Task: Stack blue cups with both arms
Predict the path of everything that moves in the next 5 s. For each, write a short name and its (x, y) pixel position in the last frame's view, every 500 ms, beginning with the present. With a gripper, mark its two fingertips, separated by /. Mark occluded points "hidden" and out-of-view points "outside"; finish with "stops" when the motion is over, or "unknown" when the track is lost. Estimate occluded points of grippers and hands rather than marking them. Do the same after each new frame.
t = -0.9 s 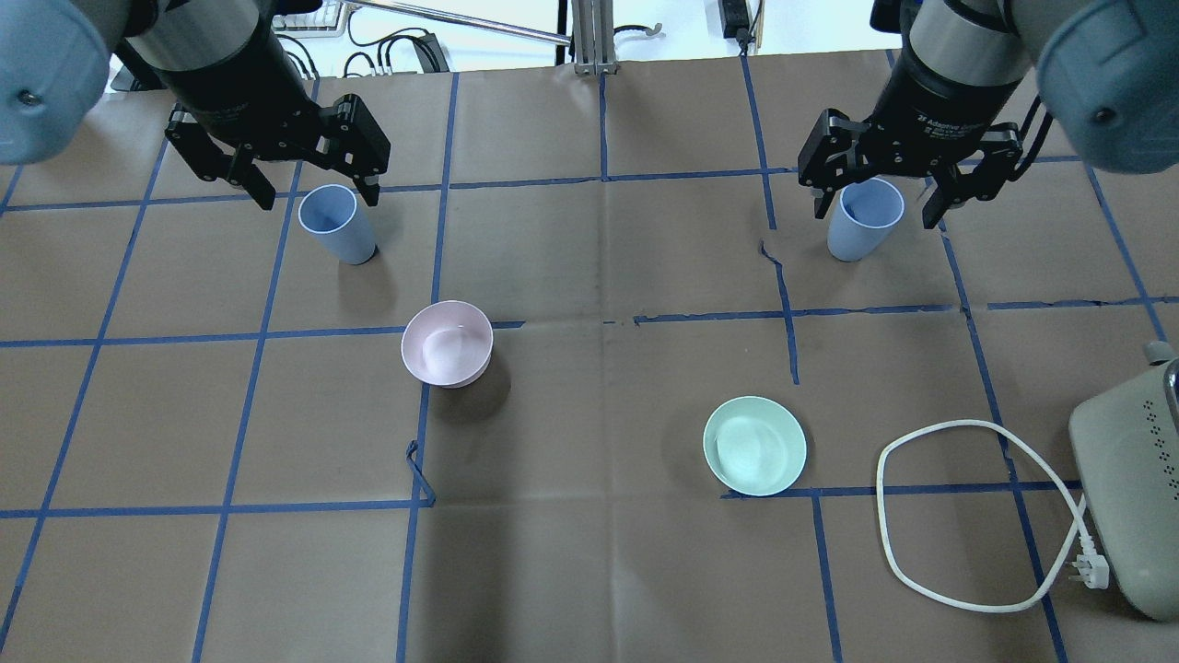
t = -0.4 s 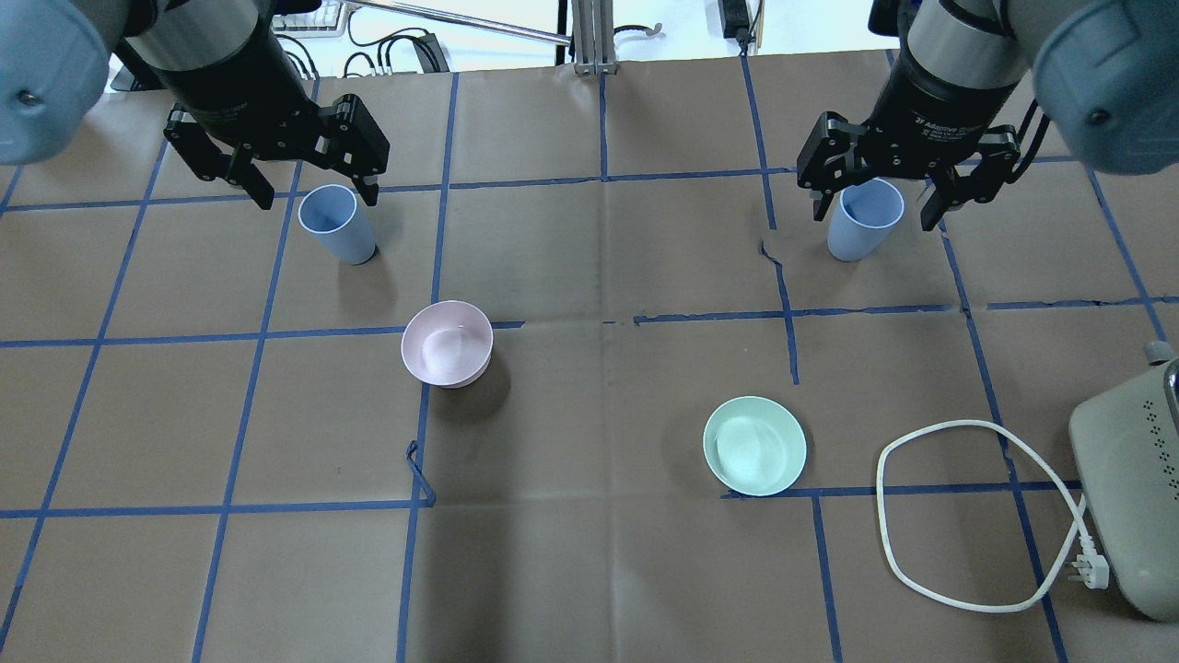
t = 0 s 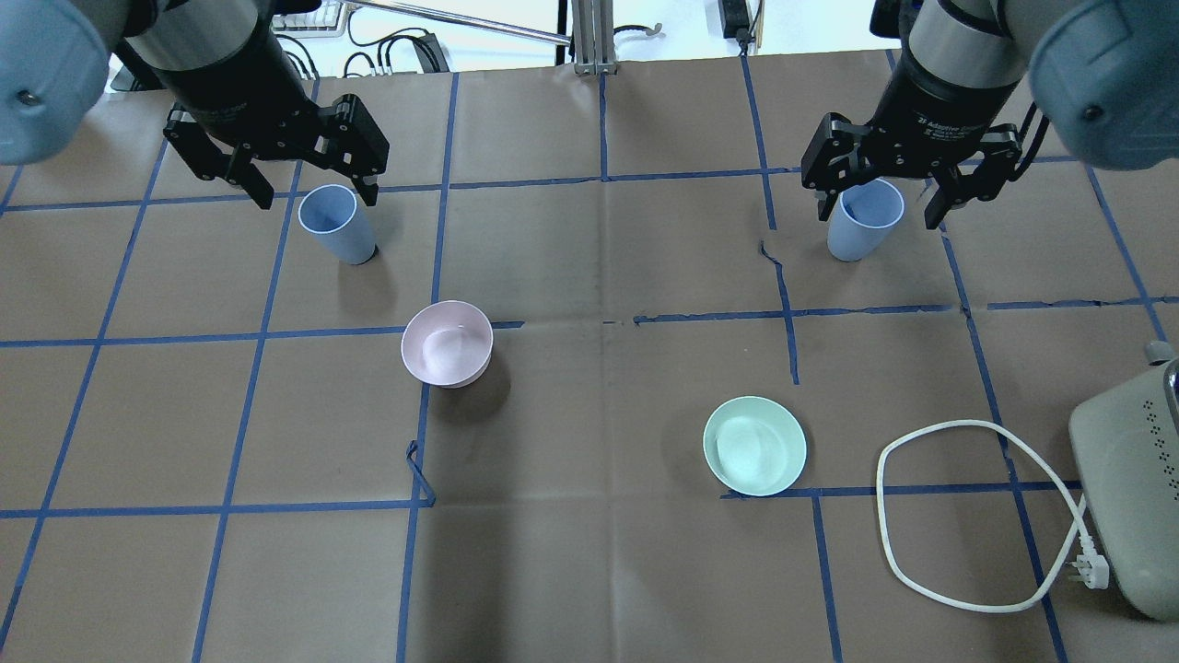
blue cup: (339, 223) (339, 223) (339, 223) (339, 223) (339, 223) (339, 223) (341, 219) (371, 205) (473, 184) (579, 216) (610, 232)
blue cup: (864, 217) (864, 217) (864, 217) (864, 217) (864, 217) (864, 217) (868, 211) (888, 189) (924, 158) (935, 160) (931, 169)
robot's left gripper: (274, 201)/(370, 198) (275, 195)/(369, 191) (281, 182)/(364, 177) (294, 180)/(366, 176) (322, 196)/(387, 194) (336, 216)/(397, 213) (364, 220)/(378, 219) (378, 193)/(381, 193) (495, 168)/(498, 167) (602, 210)/(605, 210) (610, 219)/(637, 220)
robot's right gripper: (827, 212)/(924, 220) (904, 183)/(996, 186) (941, 140)/(1025, 138) (920, 166)/(997, 164) (890, 205)/(960, 204) (874, 215)/(939, 216) (895, 217)/(910, 217) (917, 174)/(920, 174) (964, 140)/(968, 140) (978, 145)/(982, 145) (973, 155)/(977, 155)

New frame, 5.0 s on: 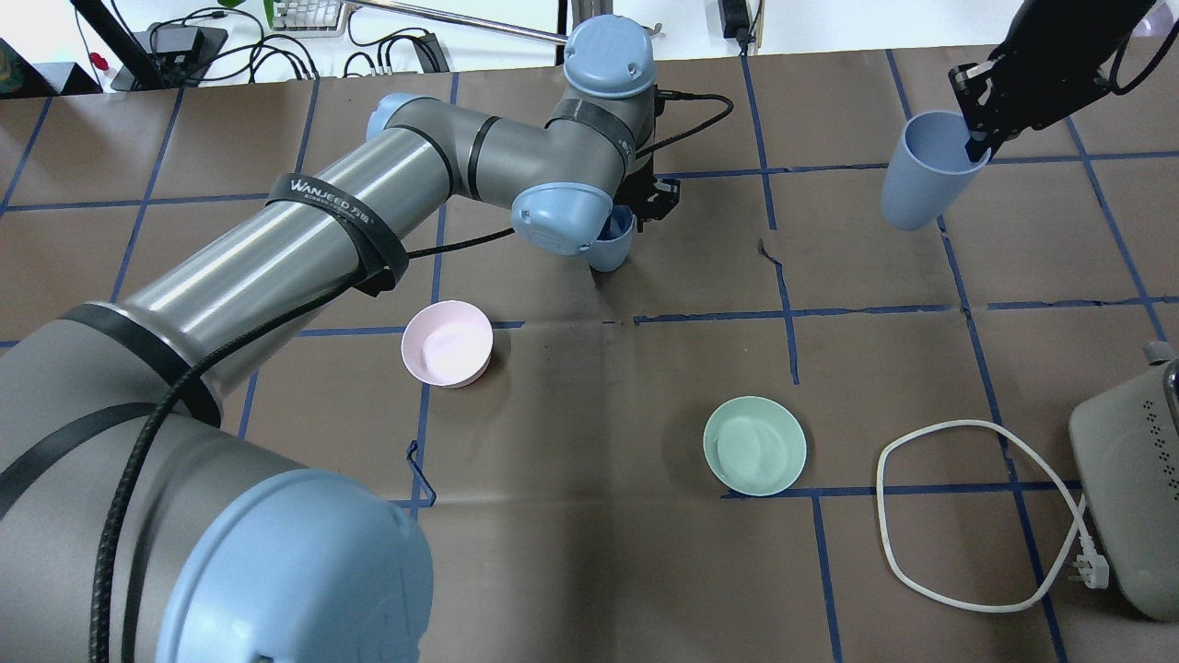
blue cup: (932, 169) (909, 163) (827, 158) (707, 157) (626, 157) (601, 165) (601, 181) (602, 197) stops
robot's left gripper: (612, 220)/(635, 221) (577, 187)/(646, 189) (483, 164)/(566, 159) (349, 178)/(440, 167) (302, 230)/(395, 224) (289, 241)/(385, 234) stops
robot's right gripper: (973, 155)/(977, 155) (965, 151)/(969, 151) (873, 146)/(876, 146) (735, 151)/(738, 152) (646, 146)/(650, 147) (634, 165)/(637, 165) (635, 184)/(638, 185) (627, 187)/(640, 189) (608, 141)/(679, 154) (722, 161)/(811, 168) (805, 215)/(902, 221)

